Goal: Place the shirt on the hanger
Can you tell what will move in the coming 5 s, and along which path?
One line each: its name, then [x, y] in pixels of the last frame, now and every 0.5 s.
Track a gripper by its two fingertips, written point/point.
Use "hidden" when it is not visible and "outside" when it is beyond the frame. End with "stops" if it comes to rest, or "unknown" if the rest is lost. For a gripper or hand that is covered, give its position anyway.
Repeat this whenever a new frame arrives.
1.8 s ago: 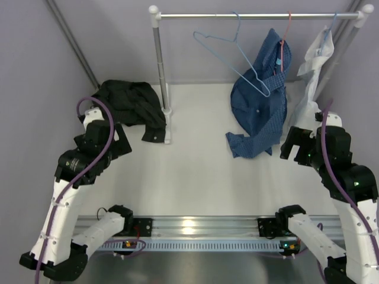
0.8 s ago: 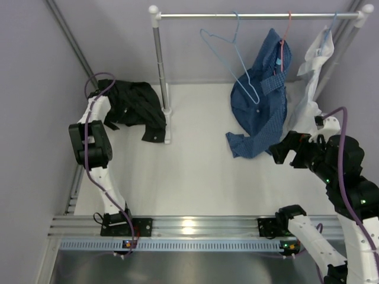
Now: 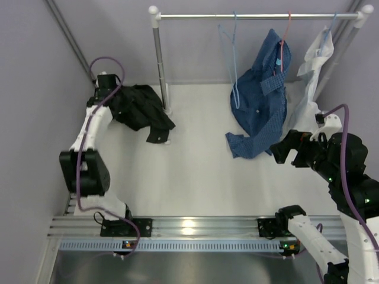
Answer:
black pinstriped shirt: [137, 111] [171, 177] [173, 179] [173, 179] [177, 168] [184, 150] [185, 150] [179, 128] [185, 149] [191, 178] [192, 183]
robot's left gripper: [130, 104]/[131, 104] [194, 177]/[196, 178] [176, 160]/[197, 170] [190, 187]/[208, 200] [201, 157]/[201, 157] [203, 135]/[203, 135] [198, 131]/[198, 131] [177, 106]/[177, 106] [129, 87]/[139, 85] [172, 139]/[189, 140] [199, 161]/[212, 167]
robot's right gripper: [271, 145]/[295, 146] [266, 138]/[290, 139] [241, 151]/[258, 151] [238, 181]/[252, 180] [233, 188]/[244, 186] [217, 174]/[228, 171] [197, 178]/[202, 173] [204, 126]/[204, 126] [228, 86]/[228, 86] [222, 156]/[222, 156] [222, 152]/[223, 152]

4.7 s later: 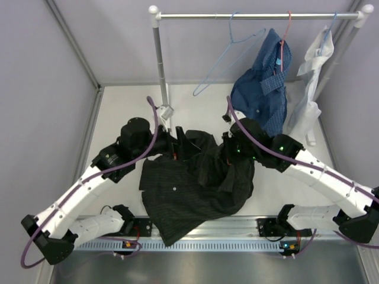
light blue wire hanger: [229, 54] [229, 56] [229, 58] [231, 59] [233, 59] [233, 58] [234, 57] [237, 50] [239, 54] [250, 70] [256, 144]
robot's left gripper: [185, 146]/[200, 150] [199, 162]/[211, 167] [209, 160]/[210, 161] [202, 158]/[202, 158] [198, 165]/[199, 165] [200, 169]/[200, 169] [200, 170]/[200, 170] [200, 169]/[201, 169] [199, 160]/[199, 160] [202, 150]/[202, 150] [198, 138]/[198, 138]
robot's right gripper: [222, 156]/[222, 156] [222, 150]/[223, 150] [226, 151]/[226, 151] [214, 129]/[237, 124] [221, 89]/[243, 88] [236, 86]/[238, 86] [236, 85]/[237, 85] [239, 78]/[240, 78] [244, 74]/[244, 74] [258, 78]/[259, 78] [275, 170]/[276, 170]

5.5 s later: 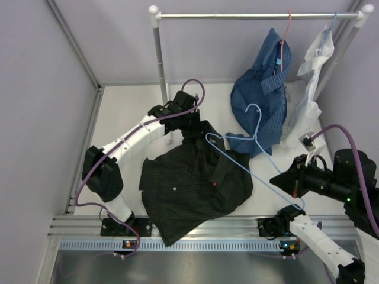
black pinstriped shirt: [193, 182] [194, 182] [194, 177] [192, 172] [189, 177] [188, 176] [187, 173] [184, 172] [181, 172] [178, 169] [177, 174]
light blue wire hanger: [256, 159] [246, 148] [234, 139] [231, 132] [218, 139] [204, 142] [198, 132] [195, 131] [195, 129] [203, 128] [201, 138]
robot's left gripper: [204, 138]/[204, 138] [216, 138]/[216, 138] [232, 137]/[232, 137] [205, 124]/[206, 124] [207, 141]/[207, 141] [205, 141]/[206, 141] [188, 124]/[188, 124] [180, 117]/[200, 132] [151, 95]/[176, 110] [175, 87]/[186, 109] [189, 112]/[191, 123]
robot's right gripper: [270, 178]/[271, 178] [260, 167]/[261, 167] [245, 158]/[245, 158] [243, 152]/[243, 151] [233, 159]/[233, 158] [216, 157]/[216, 157] [210, 149]/[210, 149] [202, 146]/[202, 146] [204, 147]/[204, 147] [214, 149]/[214, 148] [216, 158]/[216, 157]

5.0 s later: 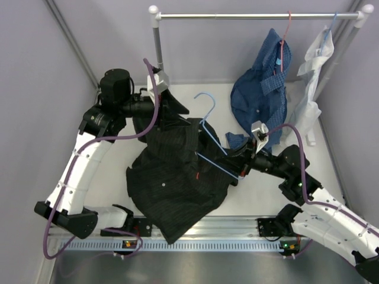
black pinstriped shirt: [177, 174] [176, 179] [176, 180] [176, 181] [175, 179] [175, 177] [175, 176] [175, 178] [178, 180] [181, 182] [185, 169]
light blue wire hanger: [201, 138] [195, 146] [194, 151] [193, 153] [182, 141] [178, 134] [176, 131] [173, 133] [176, 141] [180, 149] [183, 126]
robot's left gripper: [189, 112]/[191, 123] [186, 129]/[187, 142] [187, 136]/[187, 141] [187, 141]/[187, 142] [178, 131]/[178, 131] [173, 125]/[173, 125] [171, 121]/[171, 122] [167, 125]/[167, 125] [165, 143]/[166, 144] [172, 145]/[172, 145] [178, 117]/[178, 117]
robot's right gripper: [216, 158]/[216, 158] [212, 163]/[212, 163] [212, 166]/[212, 166] [214, 165]/[214, 164] [224, 158]/[236, 144] [210, 163]/[217, 160] [197, 161]/[199, 160] [217, 147]/[217, 147] [232, 140]/[232, 140] [235, 134]/[235, 134] [211, 134]/[212, 134]

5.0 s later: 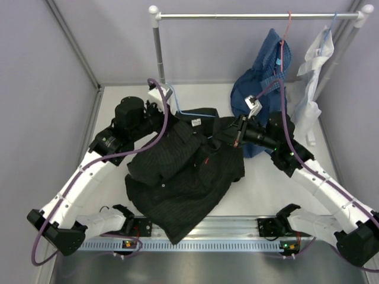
black pinstriped shirt: [185, 169] [191, 160] [194, 165] [198, 174] [201, 176] [201, 176] [205, 177] [213, 177] [225, 173] [227, 168] [226, 166]
light blue wire hanger: [182, 127] [192, 116] [200, 126] [209, 146] [212, 147] [213, 148] [220, 149] [230, 143] [244, 132] [248, 123] [245, 119]
robot's left gripper: [177, 118]/[178, 118] [189, 105]/[189, 106] [200, 120]/[200, 121] [208, 139]/[208, 139] [212, 140]/[212, 140] [213, 140]/[213, 141] [216, 144]/[216, 144] [173, 98]/[190, 116] [164, 123]/[181, 137] [179, 115]/[179, 115] [175, 115]/[175, 115]
robot's right gripper: [213, 135]/[213, 135] [207, 140]/[209, 140] [241, 141]/[244, 125] [211, 125]/[211, 117] [207, 120]/[211, 113] [224, 138]/[224, 126] [209, 131]/[209, 130] [228, 119]/[229, 118] [248, 100]/[248, 100] [254, 97]/[254, 96] [256, 95]/[257, 94]

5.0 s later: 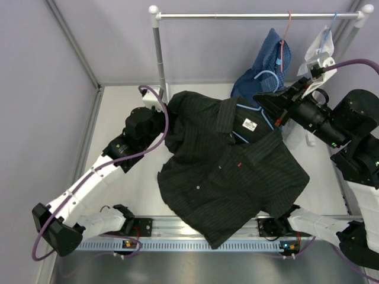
black pinstriped shirt: [226, 166] [234, 146] [229, 144] [233, 117] [231, 119] [228, 122] stops
light blue wire hanger: [245, 118] [259, 81] [248, 74] [251, 53] [247, 50] [241, 53] [237, 57] [241, 58] stops
robot's left gripper: [175, 114]/[176, 114] [140, 92]/[166, 92] [121, 106]/[149, 107] [136, 147]/[159, 150] [142, 156]/[163, 159] [145, 157]/[166, 160] [145, 158]/[166, 161] [142, 155]/[164, 158] [134, 140]/[157, 137] [97, 135]/[123, 126] [97, 148]/[123, 142]
robot's right gripper: [255, 94]/[256, 94] [264, 51]/[265, 51] [250, 48]/[250, 48] [258, 23]/[258, 23] [259, 19]/[260, 19] [249, 29]/[249, 29] [241, 34]/[245, 35] [236, 33]/[265, 40] [297, 56]/[331, 66] [296, 139]/[326, 143] [301, 145]/[332, 150]

